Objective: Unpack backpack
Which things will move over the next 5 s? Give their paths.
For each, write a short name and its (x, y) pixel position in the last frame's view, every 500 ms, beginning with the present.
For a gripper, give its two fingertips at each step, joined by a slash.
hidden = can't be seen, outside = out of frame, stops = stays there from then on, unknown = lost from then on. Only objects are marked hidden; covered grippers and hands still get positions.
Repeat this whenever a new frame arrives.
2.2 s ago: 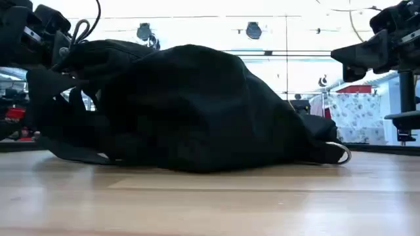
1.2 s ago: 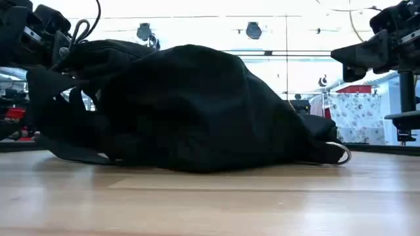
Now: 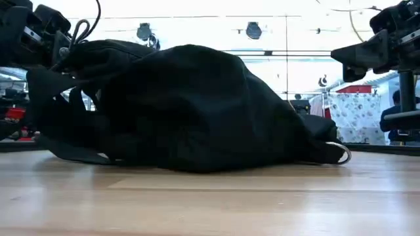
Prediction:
left gripper: (100, 62)/(102, 64) (100, 62)/(102, 64) (100, 62)/(102, 64) (100, 62)/(102, 64) (100, 62)/(102, 64) (100, 62)/(102, 64) (100, 62)/(102, 64) (100, 62)/(102, 64) (102, 55)/(104, 57) (104, 46)/(106, 49) (89, 27)/(92, 28)

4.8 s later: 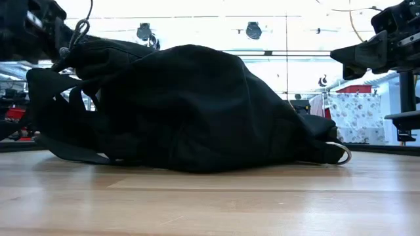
left gripper: (105, 41)/(108, 43) (64, 7)/(68, 6) outside outside outside (186, 9)/(185, 12) (178, 8)/(177, 10) outside (146, 13)/(144, 16) (119, 25)/(117, 28) (107, 34)/(105, 37)
right gripper: (330, 52)/(330, 56) (330, 52)/(330, 56) (330, 52)/(330, 56) (330, 52)/(330, 56) (333, 37)/(333, 40) (336, 17)/(337, 20) outside outside (267, 17)/(265, 16) (233, 62)/(228, 60) (214, 82)/(204, 80)

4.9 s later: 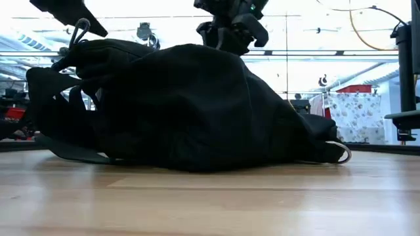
left gripper: (107, 33)/(105, 36) (106, 39)/(103, 43) (105, 42)/(102, 46) (74, 45)/(71, 48) (24, 50)/(20, 52) (28, 111)/(25, 114) (62, 83)/(59, 85) (36, 128)/(33, 131) (47, 122)/(42, 124) (71, 97)/(67, 99) (83, 85)/(84, 85)
right gripper: (217, 77)/(207, 76) (203, 98)/(193, 97) (195, 112)/(189, 110) (191, 108)/(187, 106) (186, 94)/(182, 93) (190, 96)/(186, 94) (188, 94)/(184, 92) (188, 94)/(184, 92) (187, 93)/(183, 92) (186, 92)/(182, 90) (182, 89)/(177, 88)

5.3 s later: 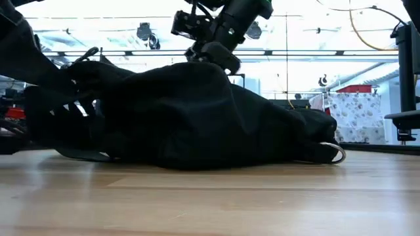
black backpack: (180, 117) (180, 117) (180, 117) (180, 117) (180, 117) (180, 117) (180, 118) (180, 120) (178, 120) (164, 122) (160, 122)
left gripper: (80, 92)/(85, 88) (79, 93)/(84, 90) (79, 93)/(84, 90) (79, 93)/(84, 90) (79, 93)/(84, 90) (79, 94)/(84, 91) (79, 93)/(85, 91) (76, 94)/(82, 92) (67, 97)/(72, 96) (20, 102)/(26, 100) outside
right gripper: (177, 87)/(171, 85) (121, 24)/(125, 26) (73, 69)/(79, 73) (79, 63)/(84, 67) (85, 57)/(88, 60) (91, 61)/(94, 64) (115, 70)/(118, 72) (149, 83)/(150, 84) (190, 104)/(187, 102) (235, 117)/(231, 115) (252, 105)/(249, 104)

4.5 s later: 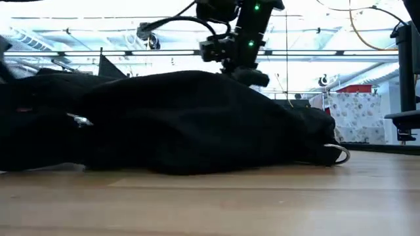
black backpack: (164, 122) (160, 122) (155, 121) (154, 121) (150, 120) (145, 118) (141, 116) (141, 116) (142, 116) (146, 116) (151, 112)
right gripper: (235, 117)/(231, 115) (252, 105)/(249, 104) (269, 94)/(267, 93) (278, 95)/(275, 94) (261, 95)/(257, 94) (243, 96)/(238, 94) (226, 96)/(220, 94) (217, 101)/(209, 99) (212, 107)/(202, 105) (222, 110)/(212, 107) (220, 87)/(216, 86)

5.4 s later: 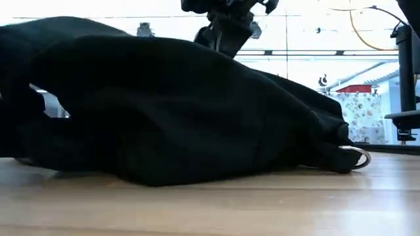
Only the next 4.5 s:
black backpack: (154, 106) (171, 90) (176, 89) (174, 91) (171, 97) stops
right gripper: (220, 69)/(216, 68) (239, 47)/(234, 46) (249, 46)/(244, 45) (257, 54)/(252, 53) (254, 56)/(248, 54) (252, 56)/(245, 54) (255, 55)/(249, 53) (260, 54)/(253, 53) stops

